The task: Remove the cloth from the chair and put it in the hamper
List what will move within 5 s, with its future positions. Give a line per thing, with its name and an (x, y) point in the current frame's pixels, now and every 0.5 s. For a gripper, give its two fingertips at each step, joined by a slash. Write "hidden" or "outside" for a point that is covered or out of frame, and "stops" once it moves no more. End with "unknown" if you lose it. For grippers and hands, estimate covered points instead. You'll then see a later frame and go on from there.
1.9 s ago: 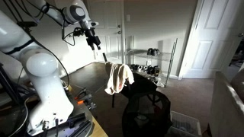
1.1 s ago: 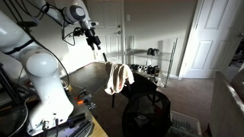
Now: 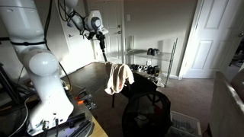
gripper: (104, 52)/(104, 48) (108, 55)/(111, 51) (111, 61)/(117, 57) (112, 61)/(119, 57) (111, 64)/(119, 59) (113, 65)/(121, 60) (112, 64)/(120, 59) (112, 65)/(120, 61) (114, 66)/(119, 64) (115, 67)/(117, 66) (115, 56)/(115, 56)

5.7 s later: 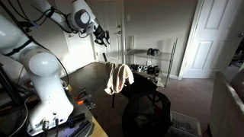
cream cloth: (119, 77) (119, 77) (119, 77) (119, 77) (118, 76) (117, 74) (117, 70) (120, 66) (125, 65) (129, 69) (132, 66)
gripper: (107, 46)/(109, 44) (106, 57)/(113, 52) (109, 63)/(117, 60) (113, 64)/(117, 63) (115, 64)/(115, 64) (116, 58)/(116, 58) (114, 53)/(114, 53) (120, 48)/(120, 48) (125, 43)/(125, 43) (126, 43)/(126, 43) (131, 40)/(132, 39)

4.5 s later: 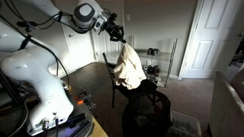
cream cloth: (129, 69) (132, 66) (136, 64) (139, 62) (140, 60) (139, 62) (139, 65) (146, 69) (148, 71) (146, 71) (145, 71)
gripper: (126, 43)/(126, 43) (131, 40)/(131, 40) (137, 35)/(137, 35) (138, 34)/(138, 34) (141, 33)/(141, 33) (140, 34)/(140, 34) (140, 39)/(140, 39) (145, 43)/(146, 42) (147, 46)/(147, 46) (150, 45)/(150, 45) (150, 48)/(150, 48)

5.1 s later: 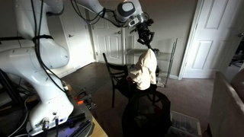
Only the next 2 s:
cream cloth: (144, 70) (159, 111) (157, 116) stops
gripper: (150, 48)/(150, 48) (150, 49)/(153, 48) (148, 51)/(156, 48) (144, 53)/(154, 49) (144, 54)/(154, 50)

